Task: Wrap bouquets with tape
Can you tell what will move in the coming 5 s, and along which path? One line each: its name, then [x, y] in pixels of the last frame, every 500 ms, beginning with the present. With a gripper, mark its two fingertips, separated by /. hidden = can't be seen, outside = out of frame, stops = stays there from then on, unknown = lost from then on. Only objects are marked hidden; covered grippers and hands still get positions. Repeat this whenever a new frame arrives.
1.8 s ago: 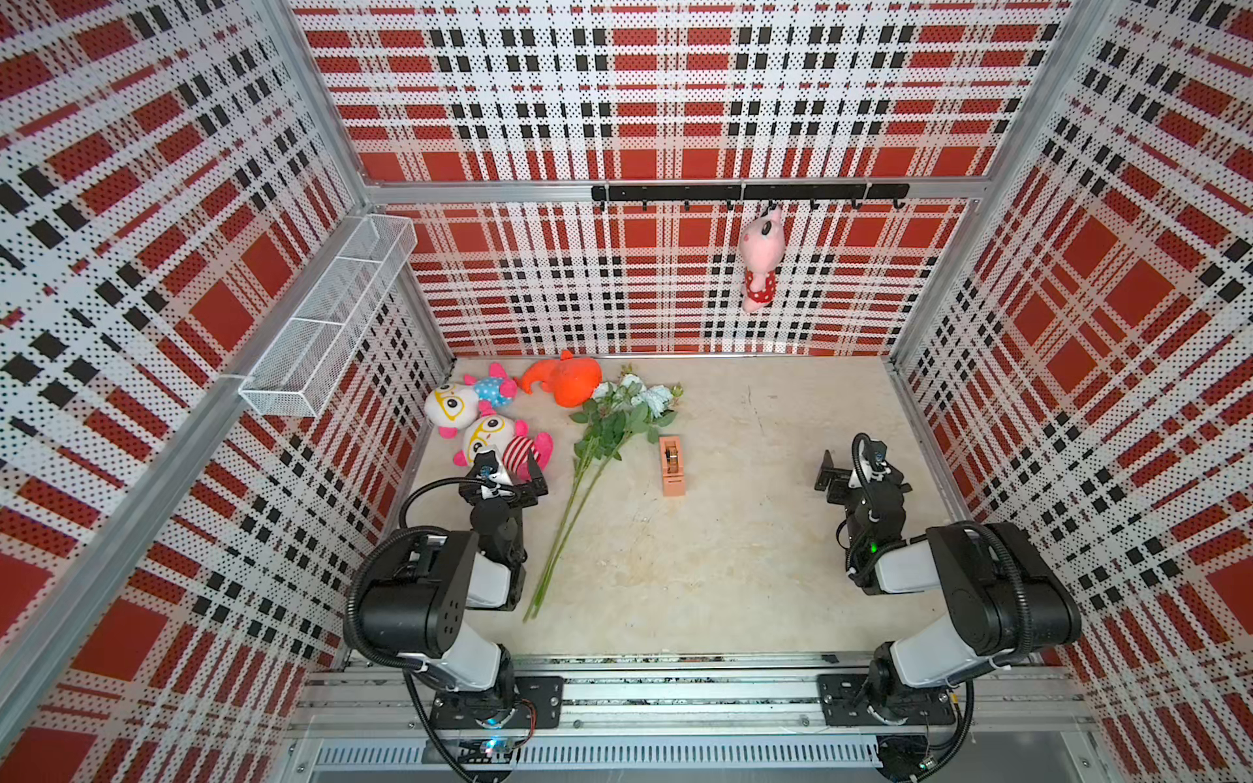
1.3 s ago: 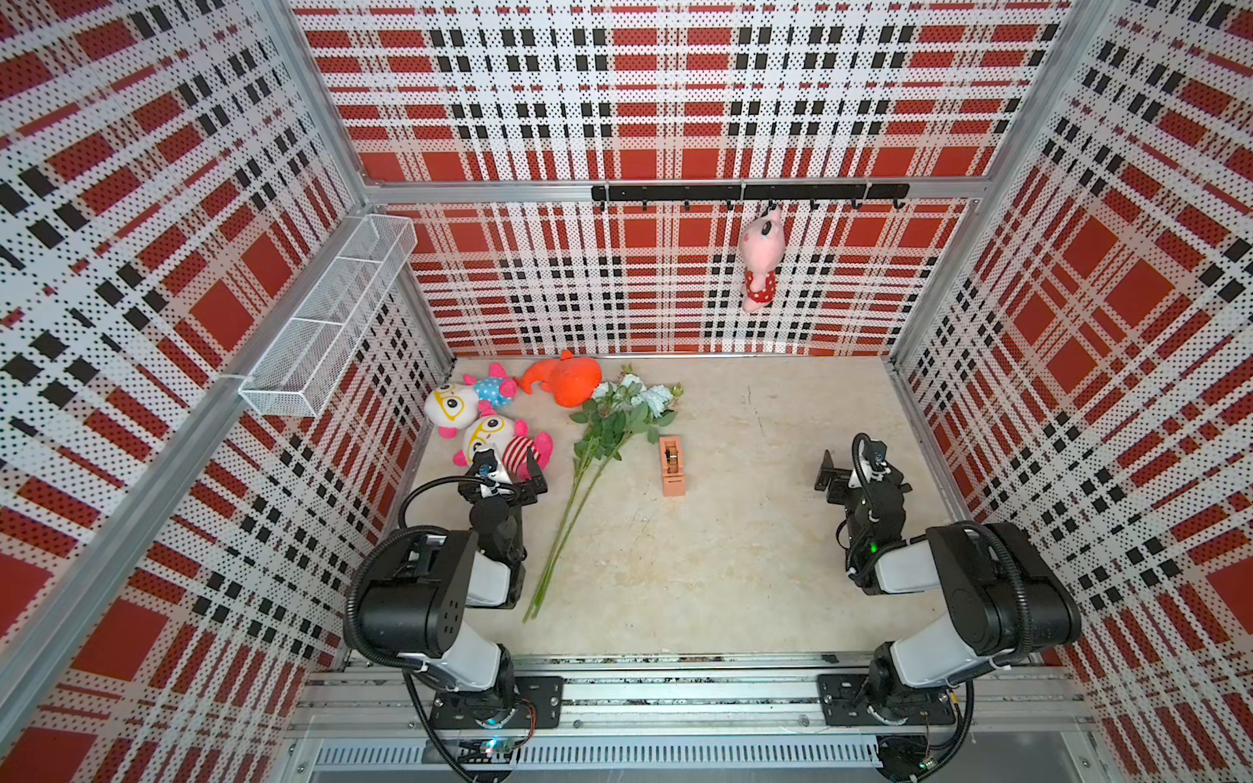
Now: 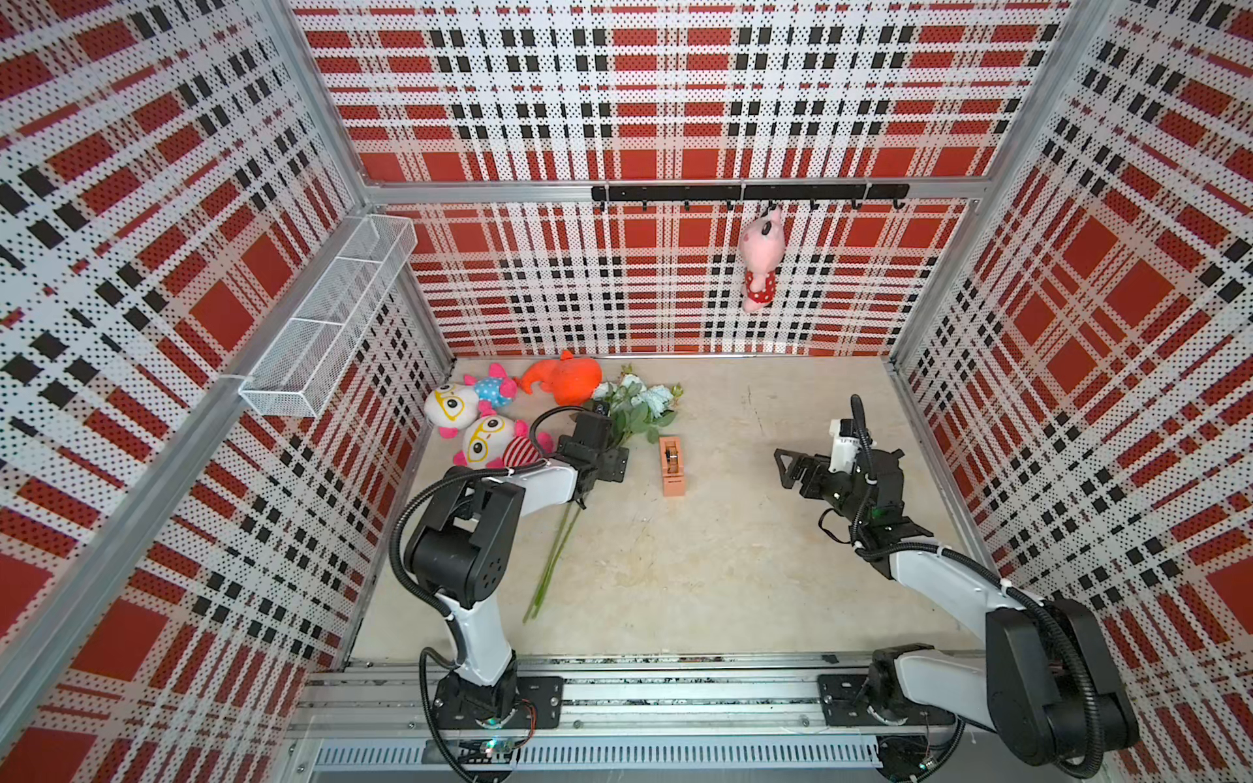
white and pale blue flower bouquet: [607, 448] [607, 448] [604, 442] [606, 421] [613, 401] [623, 386] [618, 384] [599, 412] [592, 469] [601, 520] [601, 524]
robot's left gripper: [573, 447]/[615, 457] [588, 451]/[614, 458] [601, 450]/[607, 451] [608, 441]/[612, 442] [615, 400]/[619, 400] [636, 393]/[641, 393] [627, 414]/[631, 413] [589, 445]/[621, 434] [518, 444]/[556, 430] stops
robot's right gripper: [778, 452]/[815, 458] [773, 460]/[809, 467] [771, 461]/[806, 469] [769, 460]/[803, 468] [739, 456]/[769, 458] [637, 480]/[662, 449] [648, 479]/[652, 475] [657, 475]/[659, 473] [668, 517]/[668, 514] [677, 527]/[677, 524] [677, 523]/[676, 520]

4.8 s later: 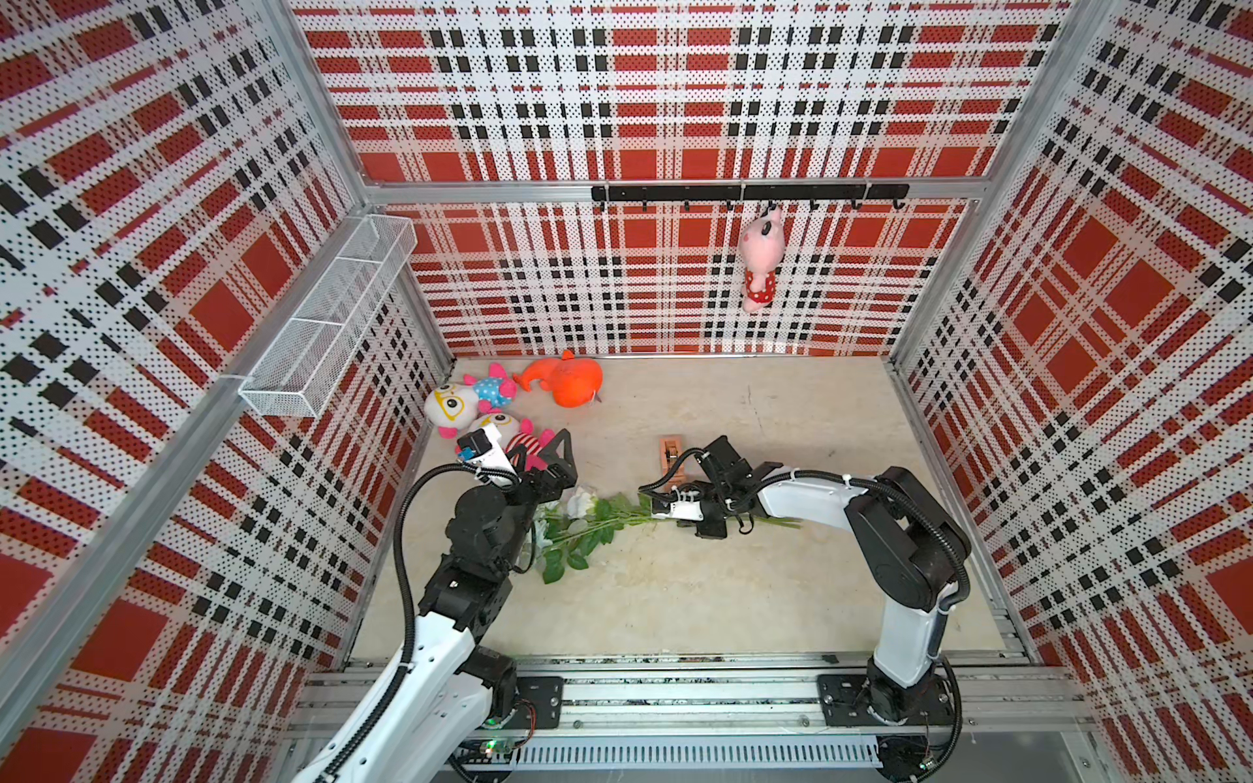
robot's left gripper: [522, 445]/[564, 432] [520, 445]/[563, 432] [518, 445]/[562, 432] [559, 429]/[610, 424] [627, 432]/[656, 430] [650, 438]/[669, 436] stops
robot's right gripper: [680, 525]/[679, 522] [675, 524]/[674, 515] [675, 526]/[673, 499] [682, 513]/[691, 476] [681, 456]/[701, 451] [675, 460]/[688, 460] [673, 466]/[684, 466] stops

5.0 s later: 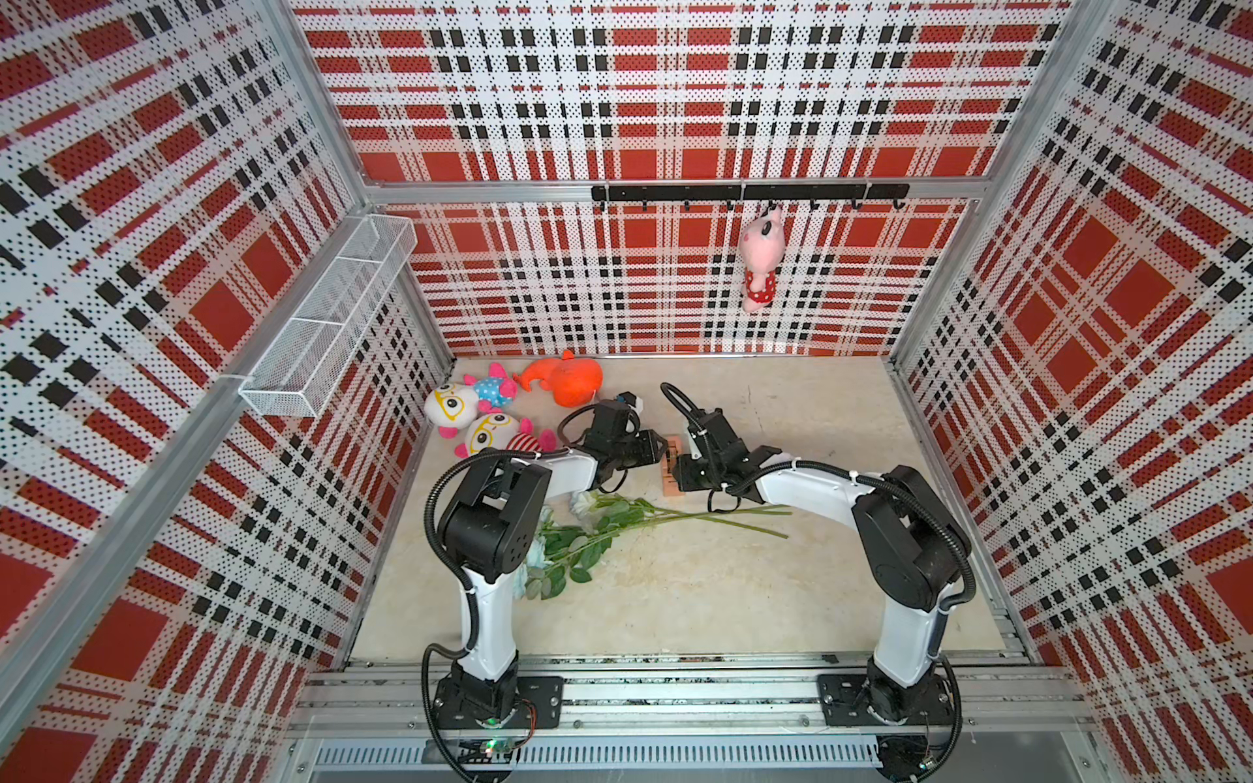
robot's right gripper: [674, 471]/[686, 471] [669, 463]/[682, 462] [667, 469]/[679, 468] [669, 468]/[678, 468] [672, 469]/[673, 469] [673, 467]/[674, 467] [672, 460]/[673, 460] [675, 464]/[676, 464] [677, 472]/[678, 472] [677, 488]/[678, 488] [678, 525]/[678, 525]

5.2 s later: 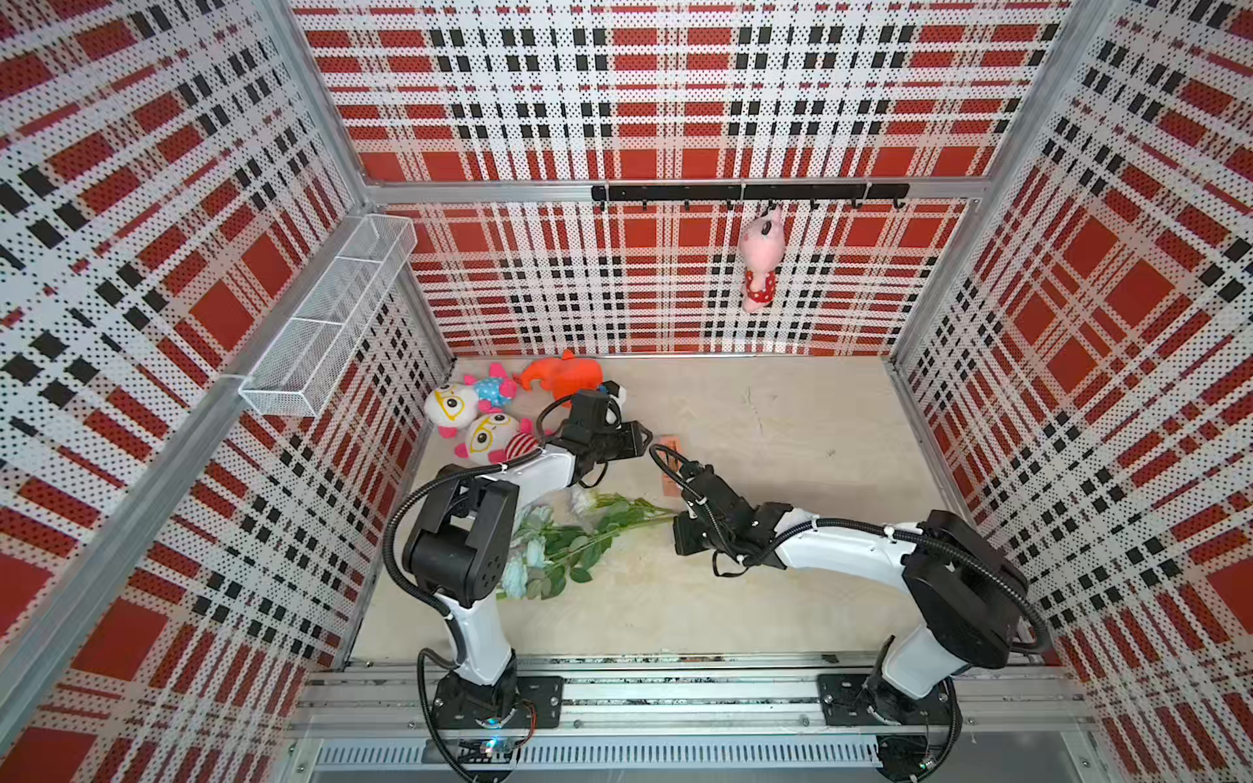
white and pale blue flower bouquet: [597, 532] [597, 532] [597, 532] [597, 532] [599, 524] [601, 513] [602, 507] [599, 508] [601, 502] stops
robot's left gripper: [635, 438]/[650, 436] [633, 439]/[648, 437] [624, 434]/[640, 432] [623, 434]/[639, 434] [622, 437]/[638, 438] [623, 436]/[637, 438] [617, 420]/[631, 422] [610, 407]/[633, 412] [598, 380]/[640, 403] [622, 419]/[651, 453] [621, 411]/[649, 444]
robot's right gripper: [675, 529]/[676, 529] [674, 553]/[687, 550] [684, 508]/[706, 491] [672, 525]/[685, 505] [673, 526]/[683, 508] [676, 520]/[679, 514] [684, 517]/[685, 514] [684, 506]/[684, 503] [681, 491]/[681, 488] [679, 477]/[679, 474] [679, 472]/[678, 468]

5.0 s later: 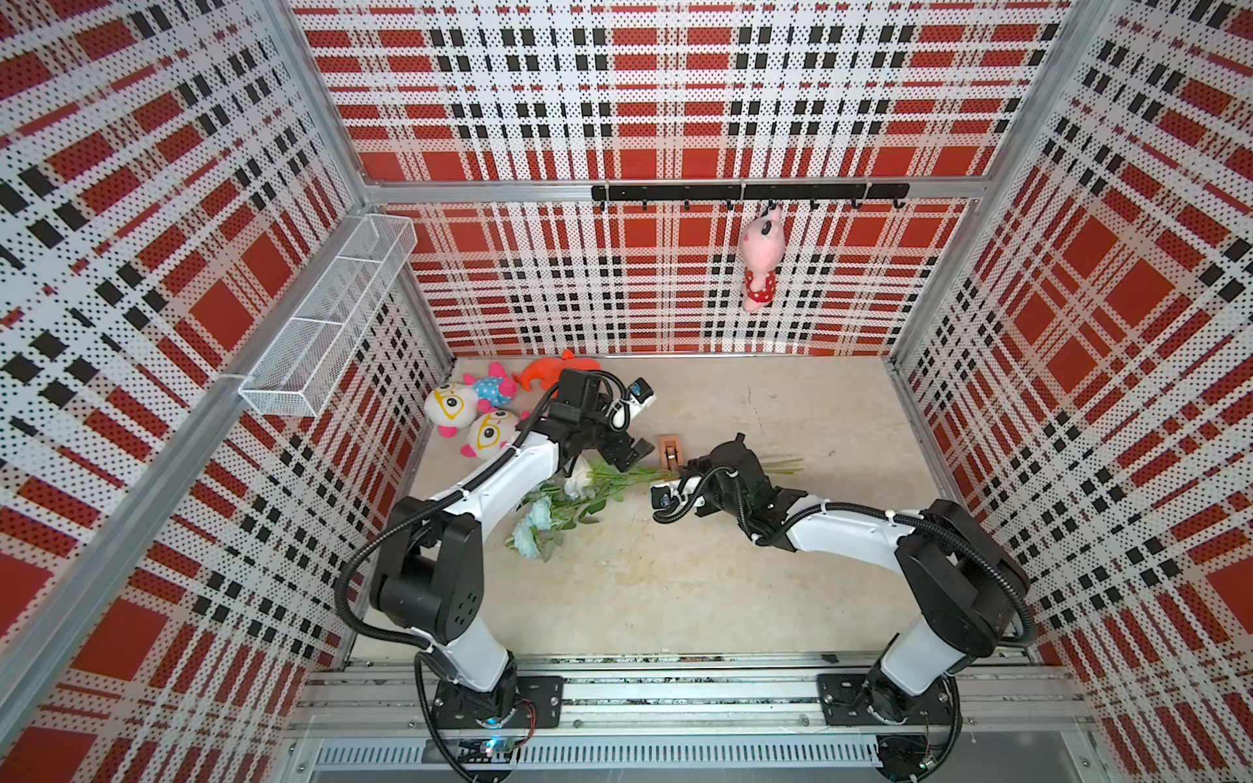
robot's left gripper: [623, 414]/[650, 448] [631, 417]/[657, 456] [631, 432]/[653, 471] [600, 405]/[629, 448] [629, 436]/[649, 482] [622, 419]/[646, 466] [630, 443]/[649, 490] [637, 450]/[649, 485] [642, 466]/[647, 482] stops

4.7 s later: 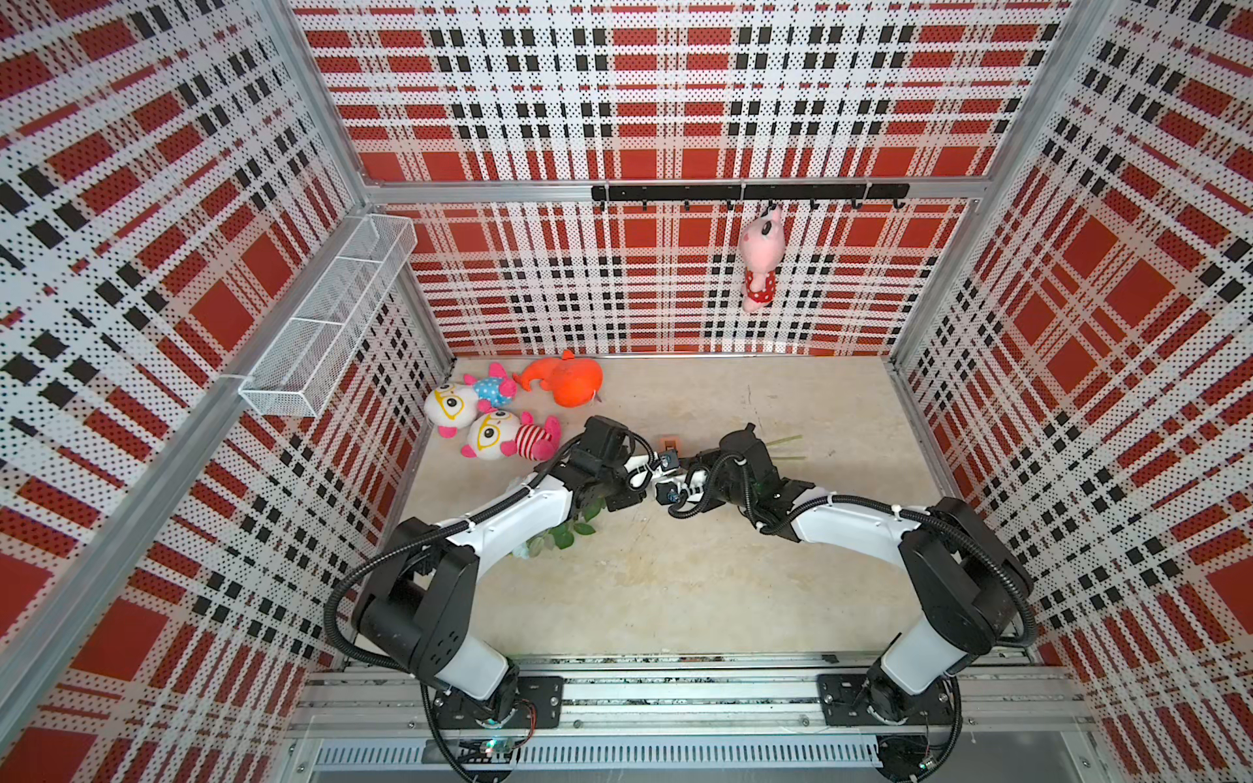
white and pale blue flower bouquet: [595, 493] [595, 493] [595, 492] [595, 490] [593, 486] [588, 483] [583, 478] [582, 476] [596, 444] [590, 452] [585, 472]
robot's left gripper: [644, 475]/[645, 480] [644, 478]/[645, 482] [644, 480]/[645, 484] [645, 477]/[646, 481] [642, 468]/[643, 472] [639, 469]/[639, 474] [634, 459]/[635, 463] [629, 464]/[631, 468] [629, 440]/[639, 460] [634, 406]/[647, 434] [651, 437]/[659, 466]
robot's right gripper: [673, 478]/[673, 460] [685, 486]/[685, 452] [702, 502]/[705, 455] [717, 492]/[725, 439] [709, 488]/[711, 443] [700, 479]/[703, 452] [700, 474]/[700, 471] [694, 476]/[695, 473] [708, 466]/[708, 463] [702, 463]/[702, 460] [700, 455]/[700, 452]

